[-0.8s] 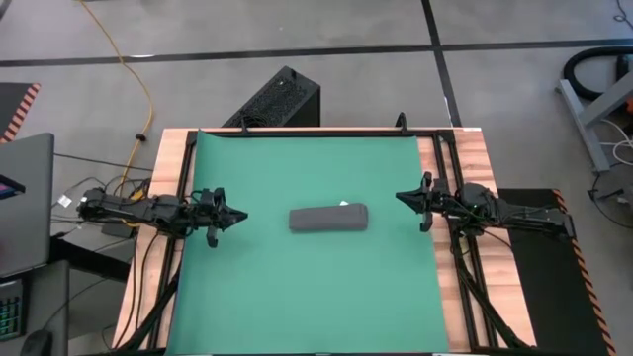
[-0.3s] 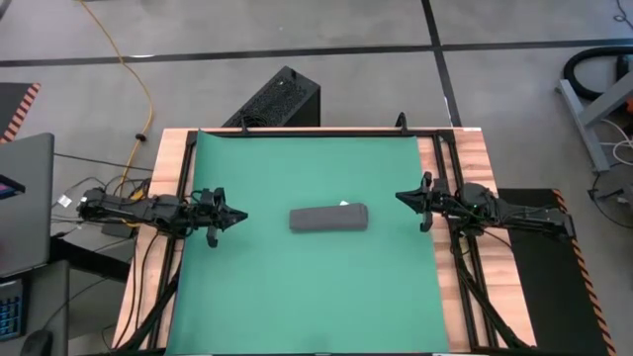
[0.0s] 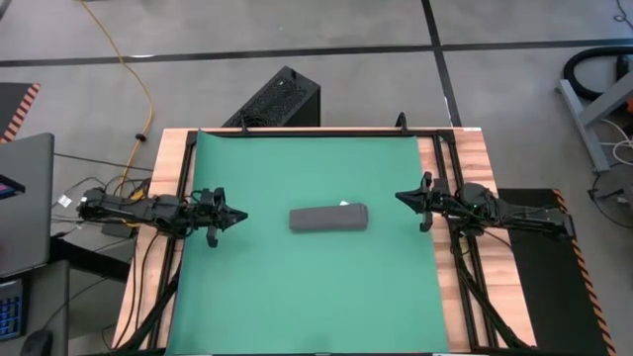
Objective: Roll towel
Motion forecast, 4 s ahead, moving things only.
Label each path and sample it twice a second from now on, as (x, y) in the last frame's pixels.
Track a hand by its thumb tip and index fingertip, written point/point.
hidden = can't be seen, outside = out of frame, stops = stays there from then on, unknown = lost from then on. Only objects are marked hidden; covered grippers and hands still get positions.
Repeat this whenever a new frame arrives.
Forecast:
human hand: outside outside (16, 354)/(24, 348) (13, 352)/(25, 353) (14, 353)/(42, 335) (16, 354)/(32, 336) stops

